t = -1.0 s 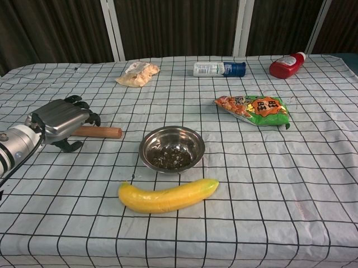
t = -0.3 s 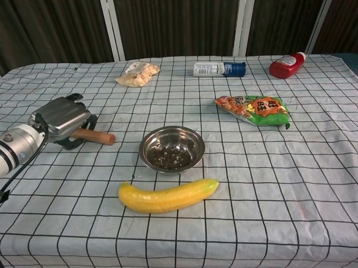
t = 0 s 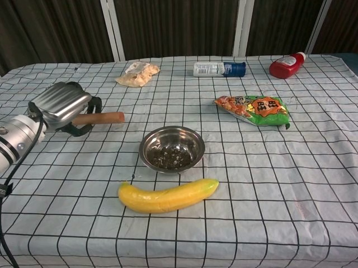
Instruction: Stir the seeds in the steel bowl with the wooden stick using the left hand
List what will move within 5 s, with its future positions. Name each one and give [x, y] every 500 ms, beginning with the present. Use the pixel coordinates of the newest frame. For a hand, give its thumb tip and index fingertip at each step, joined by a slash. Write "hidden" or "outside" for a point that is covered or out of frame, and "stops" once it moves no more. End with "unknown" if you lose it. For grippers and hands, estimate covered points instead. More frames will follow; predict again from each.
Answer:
wooden stick: [76, 119] [81, 76] [74, 83] [66, 85] [62, 87] [63, 87] [59, 90] [55, 91] [48, 95] [45, 96] [43, 86]
five-fingered robot hand: [92, 125]/[97, 113] [86, 75]/[78, 58] [76, 78]/[66, 65] [66, 80]/[57, 67] [60, 80]/[52, 67] [60, 78]/[52, 67] [63, 83]/[64, 66] [60, 81]/[62, 66] [58, 81]/[66, 72] [62, 82]/[68, 74] [60, 76]/[58, 68]

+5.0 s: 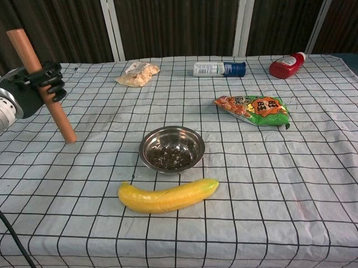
wooden stick: [42, 85] [77, 64] [130, 72] [151, 97] [155, 106] [160, 103] [164, 109] [140, 61] [79, 91] [65, 130] [82, 138]
steel bowl with seeds: [172, 149] [172, 149] [172, 149] [171, 150] [173, 151] [177, 151] stops
five-fingered robot hand: [60, 75]/[58, 67] [96, 56]/[89, 47] [148, 66]/[142, 57] [168, 96]/[163, 85] [172, 107]/[167, 96] [177, 102]/[172, 91] [180, 112]/[174, 101] [159, 65]/[154, 55] [98, 104]/[94, 93] [94, 134]/[96, 124] [99, 138]/[106, 112]

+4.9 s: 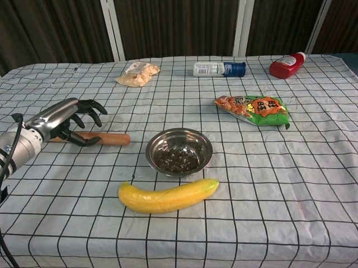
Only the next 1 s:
five-fingered robot hand: [101, 138]/[106, 113] [92, 138]/[103, 103] outside

